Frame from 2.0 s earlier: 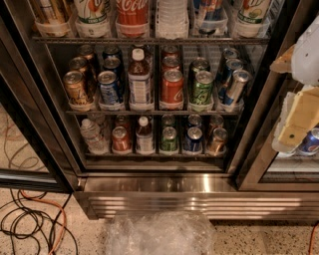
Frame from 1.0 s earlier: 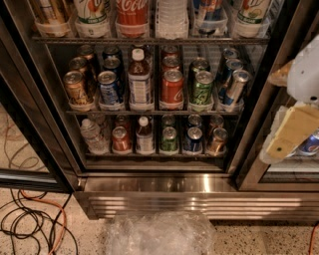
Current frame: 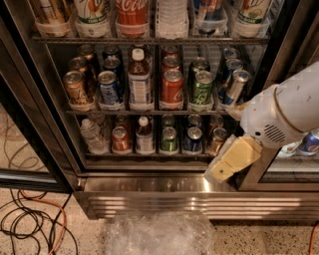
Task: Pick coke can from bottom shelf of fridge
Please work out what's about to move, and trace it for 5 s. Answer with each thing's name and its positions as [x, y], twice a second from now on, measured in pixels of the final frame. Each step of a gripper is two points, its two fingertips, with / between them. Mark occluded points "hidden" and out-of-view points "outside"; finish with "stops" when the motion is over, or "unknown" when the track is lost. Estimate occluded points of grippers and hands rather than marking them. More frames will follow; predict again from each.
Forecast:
robot gripper with yellow fingers: [208, 179]/[227, 111] [190, 186]/[218, 126] [172, 193]/[210, 141] [164, 190]/[206, 140] [157, 186]/[201, 140] [150, 184]/[195, 143] [141, 179]/[185, 143] [139, 180]/[183, 143] [144, 183]/[186, 144] [141, 188]/[180, 148] [138, 189]/[176, 149]

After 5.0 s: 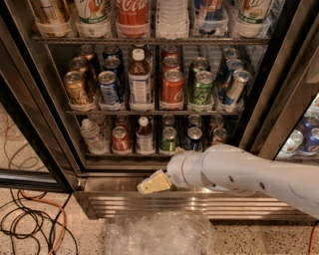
robot gripper with yellow fingers: [138, 189]/[176, 149] [134, 191]/[172, 153] [127, 194]/[166, 157] [119, 197]/[158, 160] [111, 200]/[150, 163] [98, 198]/[139, 164] [95, 198]/[136, 164] [93, 195]/[134, 161] [90, 189]/[134, 156] [90, 184]/[133, 153] [90, 179]/[133, 150]

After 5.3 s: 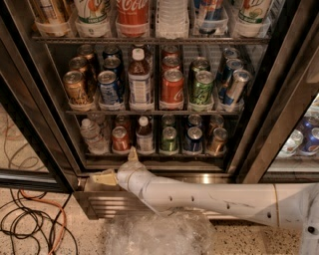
robot gripper with yellow fingers: [90, 176]/[133, 147] [94, 168]/[130, 145] [95, 166]/[130, 143] [94, 166]/[130, 142] [94, 163]/[131, 139] [94, 157]/[131, 134] [90, 150]/[129, 129] [96, 148]/[128, 130] [105, 141]/[125, 131] [106, 142]/[127, 133] [107, 142]/[128, 133]

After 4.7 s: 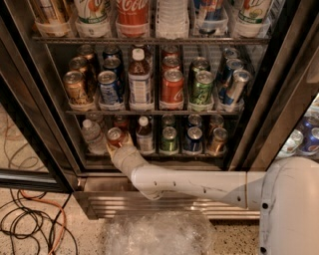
red coke can: [117, 139] [117, 139] [117, 138] [118, 135] [117, 132] [123, 130] [128, 129] [131, 128] [135, 128] [138, 131] [144, 142]
brown drink bottle with white cap: [145, 136] [145, 136] [145, 136] [146, 136] [145, 136] [148, 136] [152, 135] [156, 136] stops
green soda can: [169, 140] [169, 140] [169, 140] [169, 140] [169, 140] [169, 140] [169, 140] [172, 140] [175, 141] stops
robot gripper with yellow fingers: [107, 142]/[128, 133] [107, 142]/[128, 133] [107, 140]/[128, 131] [106, 138]/[128, 129] [106, 135]/[128, 126] [111, 131]/[134, 124] [117, 128]/[141, 122] [118, 126]/[143, 121] [122, 126]/[147, 120] [125, 131]/[150, 124] [131, 142]/[156, 134]

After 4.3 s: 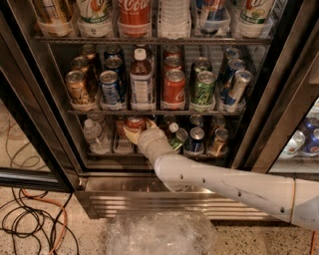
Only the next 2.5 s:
red coke can: [136, 128] [142, 138] [148, 149] [151, 156] [157, 154] [164, 152]
robot gripper with yellow fingers: [124, 127]/[149, 121] [129, 138]/[154, 131] [134, 149]/[160, 141] [137, 156]/[163, 148] [144, 154]/[170, 145] [151, 152]/[176, 143]

